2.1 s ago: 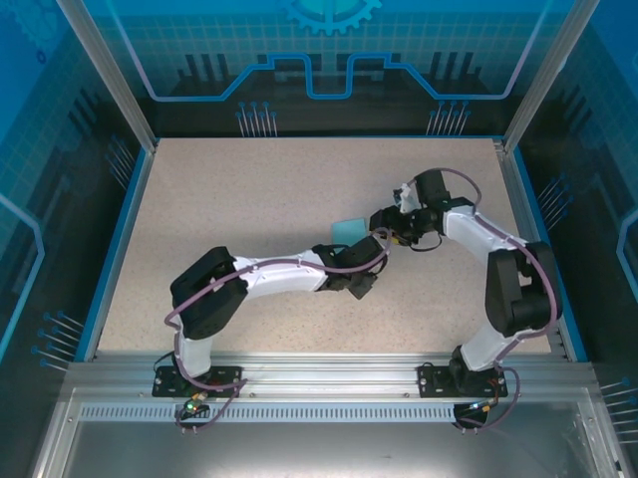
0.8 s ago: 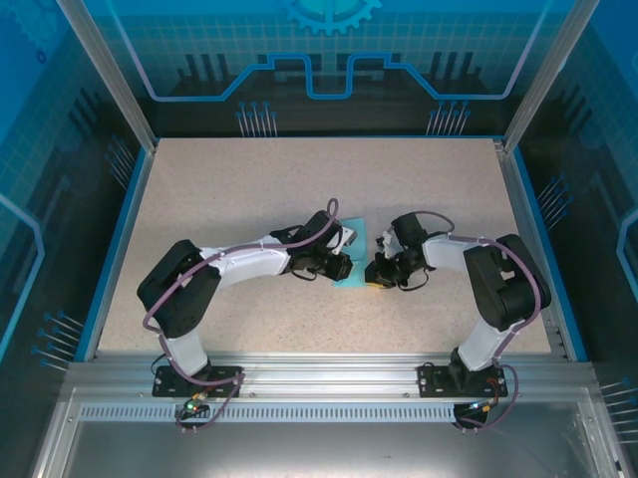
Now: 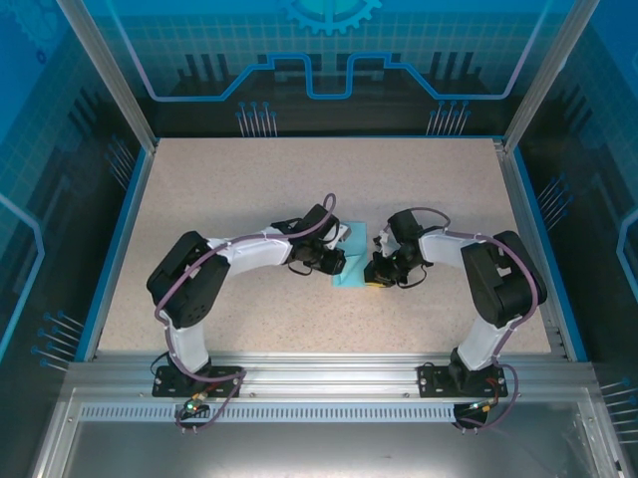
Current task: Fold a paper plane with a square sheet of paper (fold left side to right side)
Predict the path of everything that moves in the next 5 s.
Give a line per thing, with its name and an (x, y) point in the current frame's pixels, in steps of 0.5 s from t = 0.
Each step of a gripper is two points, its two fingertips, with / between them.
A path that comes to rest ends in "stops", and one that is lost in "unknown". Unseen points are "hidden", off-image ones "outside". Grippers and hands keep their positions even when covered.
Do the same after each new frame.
robot's right gripper: (365, 282)/(367, 283) (365, 282)/(367, 283) (365, 282)/(367, 283) (365, 282)/(367, 283) (365, 283)/(368, 283) (364, 282)/(367, 283) (359, 259)/(361, 260) (344, 251)/(346, 252) (348, 257)/(350, 258) stops

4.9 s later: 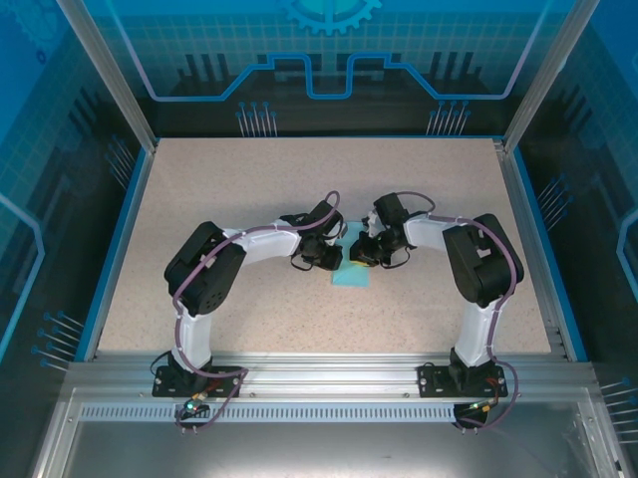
robot's left gripper: (331, 262)/(335, 264) (334, 251)/(344, 254) (343, 278)/(353, 280) (338, 286)/(348, 288) (336, 292)/(344, 294) (343, 277)/(352, 278) (337, 285)/(346, 285) (338, 285)/(342, 284) stops
robot's right gripper: (350, 261)/(353, 262) (350, 261)/(353, 262) (350, 261)/(352, 262) (350, 261)/(352, 262) (350, 261)/(352, 262) (350, 261)/(352, 262) (350, 261)/(352, 262) (351, 263)/(351, 263) (343, 272)/(343, 272) (344, 276)/(345, 276) (354, 266)/(354, 266)

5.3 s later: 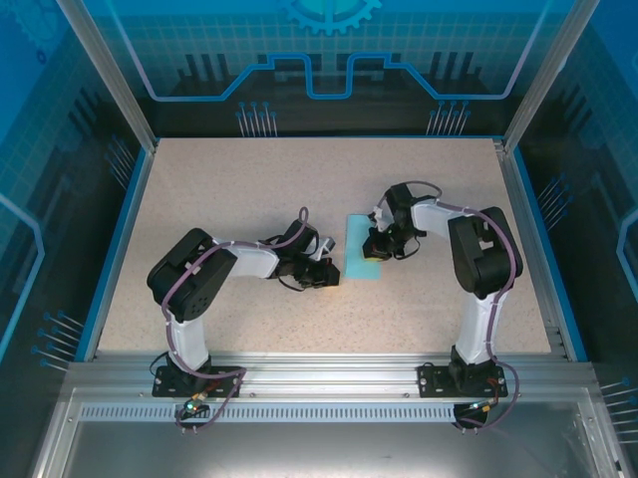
robot's left gripper: (337, 285)/(339, 284) (336, 284)/(343, 283) (350, 272)/(355, 272) (346, 276)/(350, 276) (345, 277)/(348, 276) (345, 276)/(348, 276) (345, 276)/(348, 276) (345, 276)/(347, 276) (339, 282)/(342, 282) (320, 292)/(329, 291) (326, 266)/(343, 265)
robot's right gripper: (365, 259)/(365, 259) (362, 260)/(362, 260) (356, 263)/(357, 264) (357, 263)/(357, 263) (369, 260)/(370, 260) (373, 249)/(373, 249) (358, 262)/(358, 262) (369, 256)/(370, 256) (370, 255)/(371, 255) (370, 243)/(379, 244) (373, 246)/(387, 250)

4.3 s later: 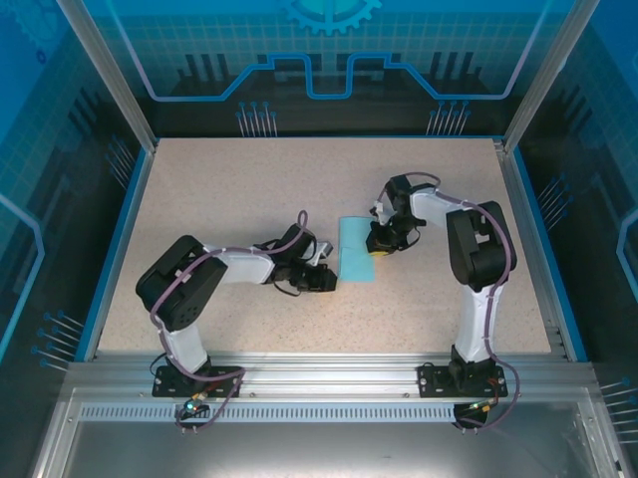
light blue paper sheet: (356, 249) (355, 248) (355, 247) (359, 238) (356, 194) (347, 190) (338, 195) (327, 209) (304, 238) (328, 257) (333, 256)
robot's left gripper: (331, 288)/(335, 288) (321, 275)/(339, 275) (324, 266)/(341, 265) (311, 260)/(330, 257) (311, 217)/(328, 215) (325, 215)/(334, 217) (329, 215)/(331, 215) (322, 225)/(323, 225) (300, 254)/(300, 254) (328, 267)/(334, 269) (336, 252)/(359, 253)
robot's right gripper: (369, 253)/(371, 254) (377, 233)/(392, 236) (362, 248)/(375, 253) (355, 245)/(355, 245) (365, 200)/(365, 200) (345, 204)/(345, 203) (345, 205)/(345, 204) (369, 203)/(380, 202) (413, 241)/(439, 246) (415, 249)/(441, 254) (390, 247)/(411, 252)

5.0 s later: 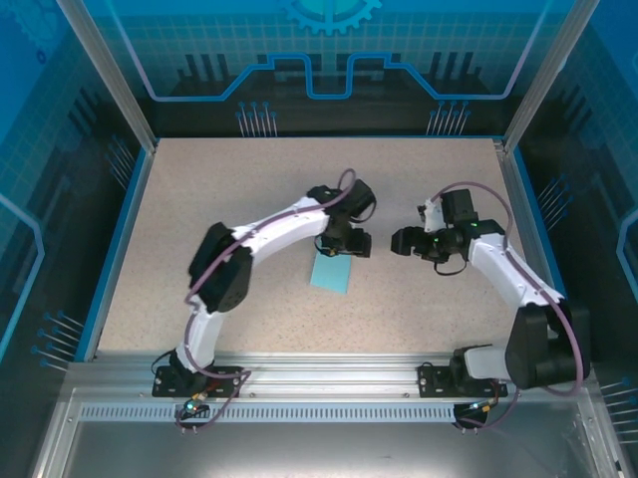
robot's left gripper: (338, 253)/(361, 255) (297, 250)/(319, 242) (312, 256)/(331, 248) (323, 253)/(328, 251) (323, 253)/(325, 252) stops
robot's right gripper: (393, 247)/(414, 252) (344, 240)/(359, 243) (338, 236)/(352, 239) (341, 237)/(357, 239) (330, 285)/(344, 271) (317, 302)/(328, 280) (316, 284)/(319, 278) (323, 287)/(328, 278) (317, 296)/(326, 278) (316, 281)/(318, 277) (323, 280)/(323, 280)

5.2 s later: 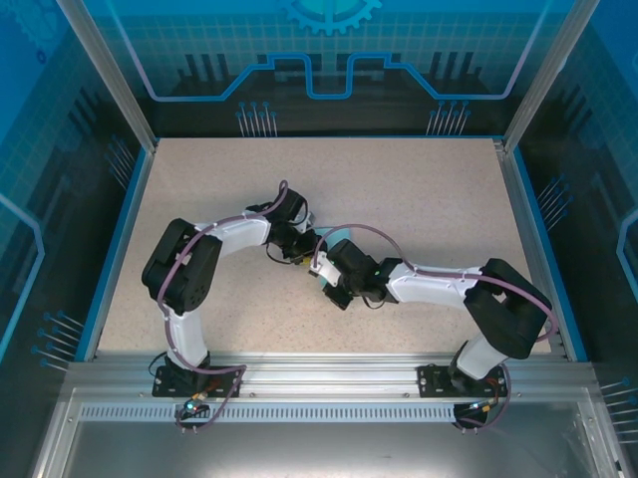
robot's left gripper: (316, 260)/(325, 256) (318, 240)/(326, 238) (335, 243)/(340, 242) (336, 246)/(340, 244) (336, 246)/(341, 244) (337, 247)/(342, 246) (337, 248)/(342, 247) (337, 248)/(342, 247) (337, 247)/(344, 245) (326, 231)/(335, 229) (332, 256)/(337, 254)
robot's right gripper: (328, 287)/(328, 287) (328, 288)/(328, 288) (329, 287)/(329, 287) (339, 276)/(339, 276) (346, 271)/(346, 271) stops

